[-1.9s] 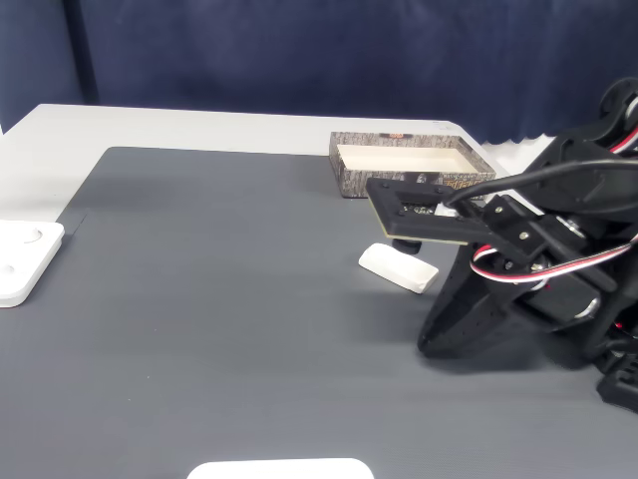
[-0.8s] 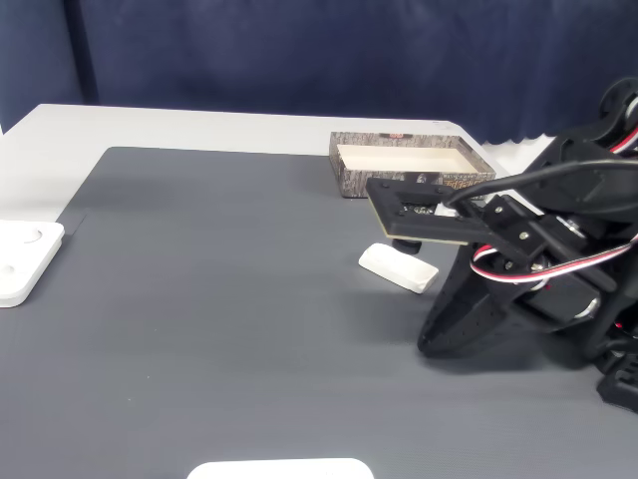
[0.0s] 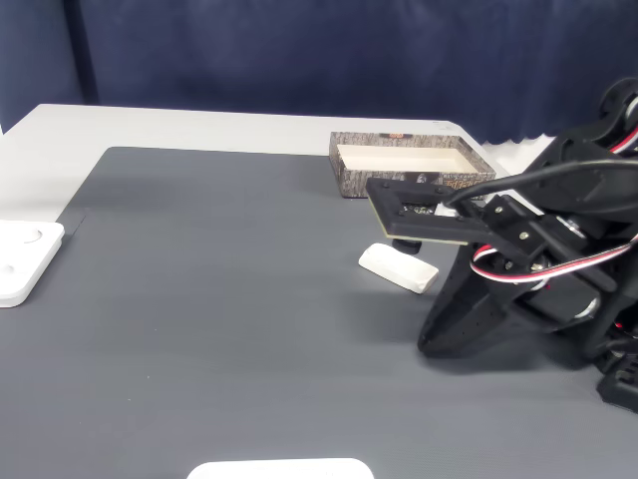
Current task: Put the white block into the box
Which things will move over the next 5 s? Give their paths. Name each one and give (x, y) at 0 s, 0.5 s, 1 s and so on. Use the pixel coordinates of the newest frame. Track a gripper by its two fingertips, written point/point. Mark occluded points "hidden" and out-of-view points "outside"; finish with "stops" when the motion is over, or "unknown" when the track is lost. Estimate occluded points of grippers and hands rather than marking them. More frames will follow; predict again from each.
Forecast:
gripper: (468, 372)/(467, 372) (468, 372)/(467, 372) (476, 355)/(476, 354) (436, 275)/(435, 275) (445, 259)/(444, 258) (413, 259)/(413, 258) (434, 266)/(433, 266) (448, 268)/(447, 268) (447, 265)/(409, 257) (439, 268)/(399, 256) (433, 266)/(399, 253)

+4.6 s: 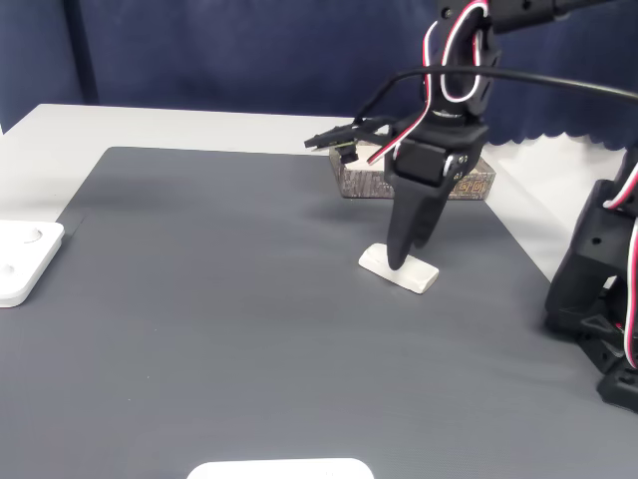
white block: (399, 268) (399, 268) (399, 268) (399, 268) (399, 268) (399, 268) (401, 264) (415, 255) (428, 194) (417, 144) (412, 117)
gripper: (438, 268)/(400, 256) (433, 268)/(395, 253) (424, 267)/(385, 249) (431, 278)/(393, 261) (426, 281)/(387, 263) (425, 283)/(388, 266) (424, 285)/(404, 276) (440, 282)/(421, 274) (454, 212)/(437, 203) (429, 165)/(413, 156) (417, 136)/(412, 129)

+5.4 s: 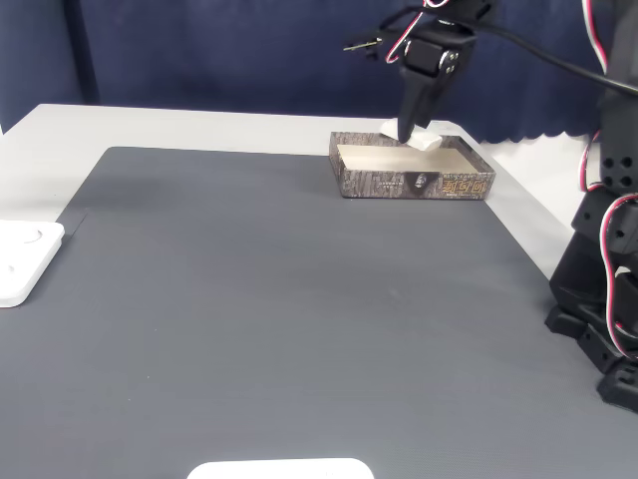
white block: (411, 135) (415, 133) (409, 139) (395, 157) (389, 164) (389, 169) stops
gripper: (407, 148)/(406, 141) (404, 144)/(415, 141) (395, 156)/(407, 153) (378, 170)/(389, 167) (378, 173)/(391, 170) (379, 173)/(403, 168) (380, 140)/(410, 135) (391, 119)/(414, 109) (387, 146)/(376, 120) (396, 267)/(378, 254) (444, 322)/(444, 322)

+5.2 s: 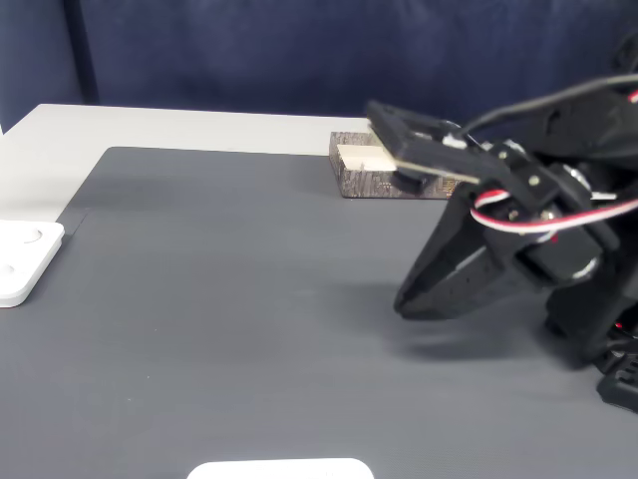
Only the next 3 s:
gripper: (448, 346)/(447, 346) (445, 368)/(444, 368) (448, 368)/(447, 367) (465, 369)/(464, 369) stops

